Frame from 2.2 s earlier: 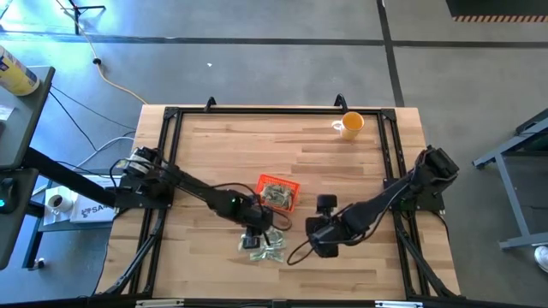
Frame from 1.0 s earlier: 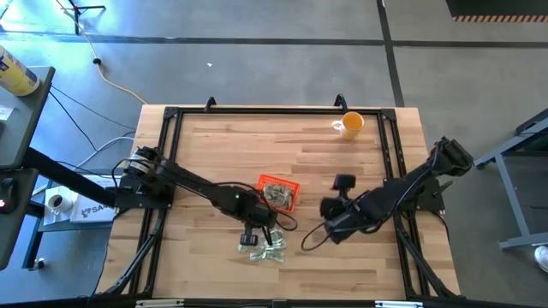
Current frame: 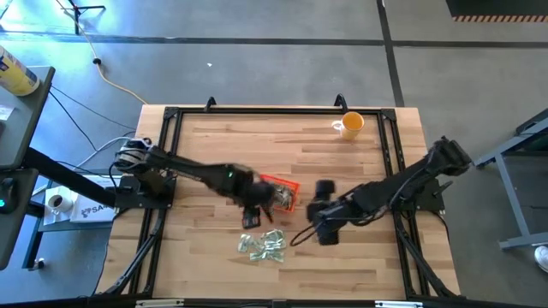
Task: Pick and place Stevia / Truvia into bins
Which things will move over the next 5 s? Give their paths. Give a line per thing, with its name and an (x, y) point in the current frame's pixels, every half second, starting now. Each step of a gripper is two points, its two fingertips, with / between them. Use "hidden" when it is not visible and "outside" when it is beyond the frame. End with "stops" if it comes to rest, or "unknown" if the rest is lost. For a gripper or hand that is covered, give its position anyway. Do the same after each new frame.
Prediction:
robot's left gripper: (257, 199)/(259, 212) (235, 216)/(238, 224) (226, 217)/(230, 224) (225, 216)/(229, 223) (238, 216)/(242, 223) (248, 214)/(252, 221) (249, 213)/(253, 220) (248, 215)/(252, 223) (239, 240)/(242, 247) (238, 241)/(244, 245) (240, 242)/(247, 246)
robot's right gripper: (313, 223)/(312, 201) (285, 240)/(282, 221) (279, 240)/(279, 230) (284, 232)/(284, 231) (286, 204)/(287, 204) (282, 192)/(284, 184) (285, 200)/(287, 190) (291, 196)/(292, 184) (307, 213)/(306, 200) (320, 209)/(323, 197) (319, 204)/(322, 191)

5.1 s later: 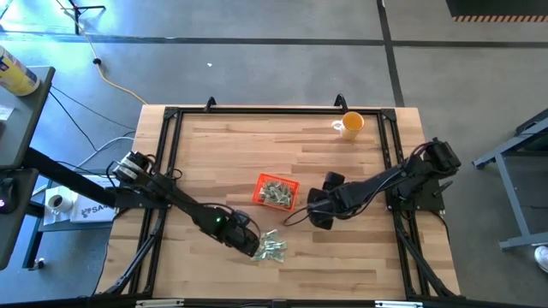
robot's left gripper: (241, 241)/(248, 245) (243, 219)/(244, 219) (264, 183)/(265, 184) (257, 192)/(265, 197) (255, 234)/(256, 246) (256, 237)/(255, 250) (255, 236)/(253, 246) (246, 230)/(245, 231) (265, 189)/(266, 191) (241, 200)/(245, 210) (223, 219)/(230, 228)
robot's right gripper: (318, 203)/(322, 191) (318, 194)/(323, 182) (324, 184)/(330, 172) (324, 190)/(328, 177) (313, 197)/(315, 184) (315, 204)/(316, 191) (314, 202)/(316, 189) (322, 198)/(325, 184) (326, 193)/(331, 180) (298, 223)/(294, 209) (274, 239)/(268, 227)

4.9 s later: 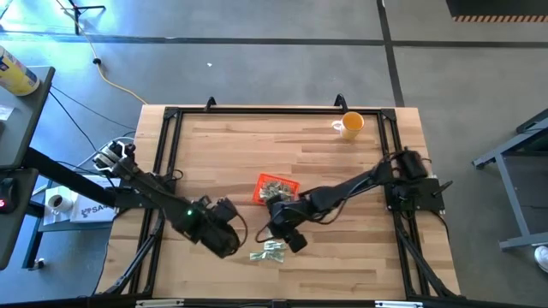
green sweetener packet: (258, 255) (258, 255) (258, 255) (258, 255) (258, 255) (258, 255) (258, 255) hidden hidden (271, 192) (271, 192)
robot's left gripper: (227, 219)/(233, 228) (216, 221)/(223, 229) (215, 221)/(222, 229) (217, 218)/(224, 226) (221, 223)/(226, 232) (248, 249)/(249, 259) (259, 248)/(260, 258) (253, 245)/(254, 252) (249, 215)/(249, 216) (265, 184)/(266, 190) (241, 208)/(246, 220)
robot's right gripper: (276, 238)/(269, 226) (275, 230)/(270, 222) (278, 225)/(278, 225) (267, 186)/(267, 185) (281, 198)/(279, 185) (309, 215)/(306, 197) (320, 217)/(318, 199) (324, 207)/(326, 189) (324, 203)/(329, 186) (317, 207)/(321, 190) (286, 237)/(284, 219)

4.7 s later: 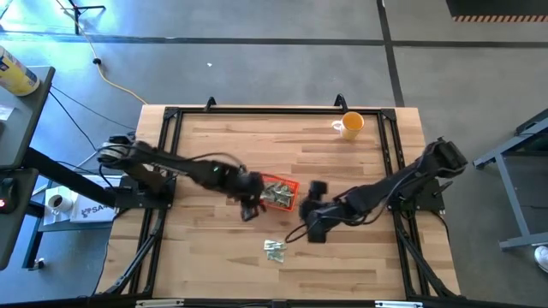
robot's left gripper: (256, 192)/(259, 203) (235, 217)/(239, 227) (233, 216)/(236, 223) (232, 217)/(234, 225) (231, 217)/(234, 224) (237, 216)/(240, 223) (267, 228)/(273, 236) (275, 232)/(283, 242) (259, 231)/(259, 231) (267, 186)/(268, 187) (257, 193)/(266, 205)
robot's right gripper: (302, 219)/(303, 201) (284, 249)/(280, 231) (278, 251)/(277, 237) (279, 246)/(278, 242) (272, 218)/(272, 218) (285, 198)/(285, 193) (309, 202)/(310, 181) (327, 199)/(332, 179) (331, 194)/(336, 174) (329, 193)/(334, 173) (321, 212)/(322, 192)

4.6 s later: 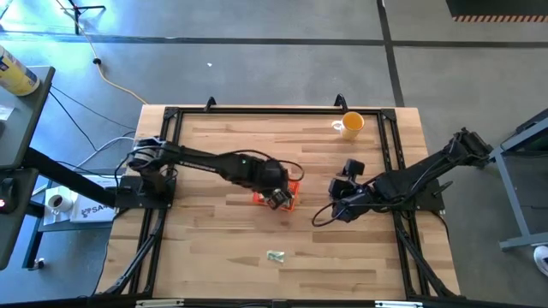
green sweetener packet: (276, 256) (276, 256) (276, 256) hidden hidden hidden hidden (276, 192) stops
robot's left gripper: (271, 185)/(273, 187) (250, 199)/(259, 212) (230, 222)/(237, 228) (222, 223)/(227, 230) (212, 227)/(217, 234) (222, 228)/(226, 233) (235, 214)/(239, 220) (235, 187)/(236, 194) (222, 159)/(222, 165) (214, 163)/(212, 170) (213, 176)/(210, 183)
robot's right gripper: (329, 194)/(334, 174) (315, 221)/(315, 200) (290, 251)/(287, 230) (276, 264)/(275, 245) (281, 246)/(281, 245) (275, 200)/(276, 198) (278, 197)/(281, 184) (303, 182)/(308, 168) (338, 175)/(343, 162) (334, 165)/(335, 154) (345, 169)/(342, 159)

